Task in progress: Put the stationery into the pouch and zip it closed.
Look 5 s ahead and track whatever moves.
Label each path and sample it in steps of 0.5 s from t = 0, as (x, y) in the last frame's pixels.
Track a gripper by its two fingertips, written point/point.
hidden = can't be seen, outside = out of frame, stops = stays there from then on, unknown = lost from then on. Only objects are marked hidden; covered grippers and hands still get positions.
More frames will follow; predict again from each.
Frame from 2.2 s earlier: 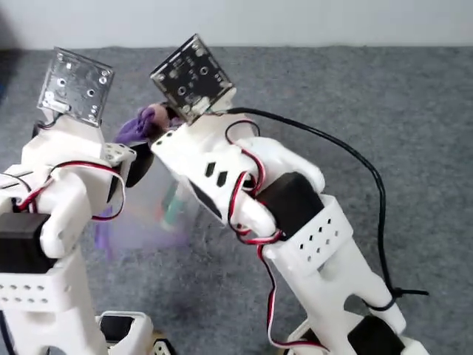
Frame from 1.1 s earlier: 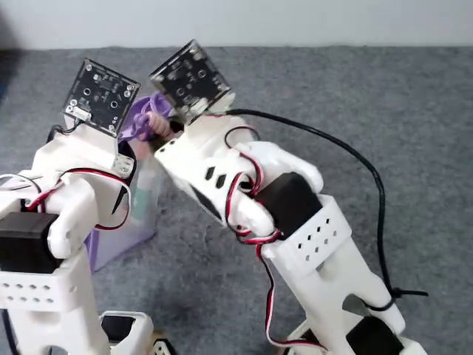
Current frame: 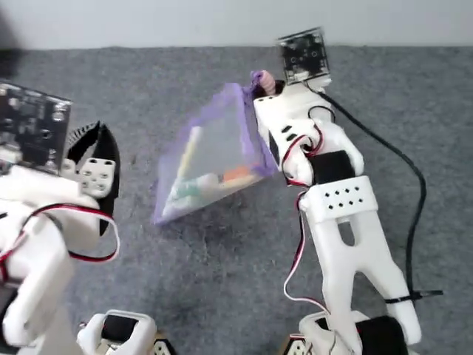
translucent pouch with purple zipper: (214, 156) (224, 149) (234, 142) (244, 135) (254, 127) (251, 122) (244, 117) (220, 129) (206, 140) (214, 147) (221, 154)
left gripper: (98, 121)/(104, 124) (97, 122)/(103, 125) (96, 123)/(101, 126) (105, 124)/(123, 130) (117, 126)/(150, 134) (120, 126)/(156, 135) (120, 126)/(156, 135) (120, 126)/(156, 135) (134, 131)/(169, 141) (170, 143)/(203, 155) (206, 155)/(237, 170)
right gripper: (264, 87)/(274, 81) (249, 86)/(259, 79) (234, 84)/(245, 77) (249, 77)/(260, 71) (271, 70)/(282, 64) (272, 54)/(283, 48) (263, 41)/(274, 36) (220, 62)/(229, 56) (194, 79)/(203, 73) (205, 79)/(215, 73) (217, 80)/(226, 73)

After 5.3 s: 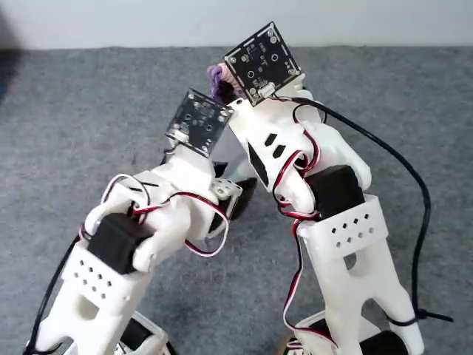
translucent pouch with purple zipper: (226, 158) (231, 170) (237, 177) (232, 182) (231, 187) (230, 188) (225, 181) stops
left gripper: (228, 163)/(257, 178) (161, 140)/(194, 149) (151, 139)/(186, 150) (150, 146)/(183, 160) (166, 154)/(194, 168) (189, 155)/(213, 172) (202, 158)/(225, 178) (203, 160)/(221, 176) (205, 162)/(216, 174) (208, 168)/(216, 176) (201, 178)/(208, 183)
right gripper: (224, 80)/(234, 73) (244, 111)/(254, 104) (235, 121)/(245, 114) (223, 130)/(233, 122) (216, 136)/(225, 128) (215, 134)/(224, 126) (216, 126)/(226, 118) (214, 129)/(223, 122) (211, 133)/(220, 126) (210, 136)/(219, 129) (216, 130)/(226, 124)

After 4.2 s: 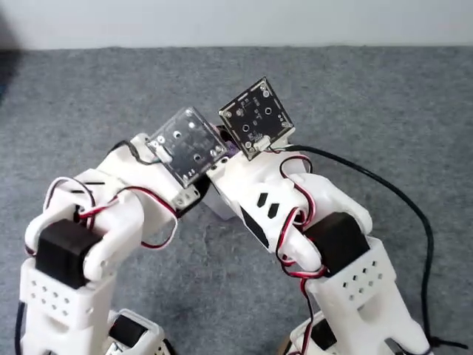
translucent pouch with purple zipper: (222, 181) (220, 183) (227, 171) (238, 147) (249, 123) (236, 151) (225, 175) (225, 178) (223, 180) (219, 183) (219, 183)
left gripper: (205, 163)/(214, 174) (210, 171)/(217, 178) (186, 171)/(193, 175) (149, 155)/(155, 157) (112, 138)/(118, 139) (97, 154)/(137, 162) (101, 167)/(163, 187) (172, 168)/(211, 209) (197, 165)/(222, 194) (203, 167)/(236, 192) (208, 164)/(232, 186)
right gripper: (210, 135)/(219, 127) (210, 137)/(219, 130) (223, 115)/(233, 108) (242, 76)/(252, 69) (260, 36)/(271, 30) (233, 96)/(243, 88) (210, 145)/(219, 136) (205, 149)/(216, 139) (207, 147)/(217, 137) (216, 138)/(228, 128) (220, 137)/(231, 127)

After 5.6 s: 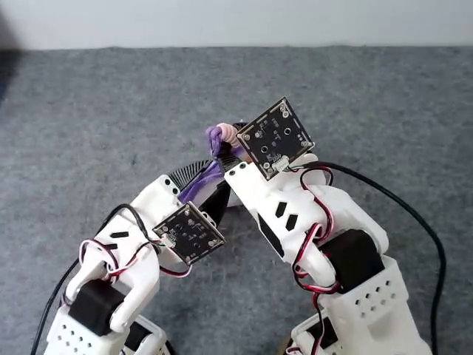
translucent pouch with purple zipper: (220, 183) (222, 178) (224, 173) (230, 170) (245, 161) (264, 141) (260, 144) (258, 169) stops
left gripper: (214, 160)/(228, 177) (216, 164)/(227, 177) (217, 167)/(226, 176) (216, 171)/(225, 178) (210, 173)/(217, 179) (200, 171)/(204, 173) (185, 163)/(209, 176) (137, 153)/(169, 165) (135, 158)/(152, 172) (128, 185)/(134, 184) (127, 207)/(133, 207)
right gripper: (224, 135)/(235, 125) (248, 130)/(258, 122) (271, 125)/(282, 118) (293, 118)/(303, 113) (315, 111)/(325, 107) (341, 107)/(351, 104) (333, 115)/(342, 112) (333, 140)/(344, 138) (334, 166)/(362, 164) (330, 203)/(344, 206) (319, 231)/(327, 231)

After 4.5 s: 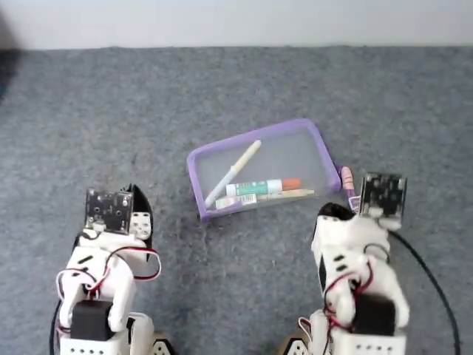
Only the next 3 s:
left gripper: (128, 185)/(134, 184) (127, 207)/(133, 207) (132, 231)/(138, 231) (133, 235)/(139, 236) stops
right gripper: (330, 203)/(344, 206) (319, 231)/(327, 231) (317, 236)/(324, 237) stops

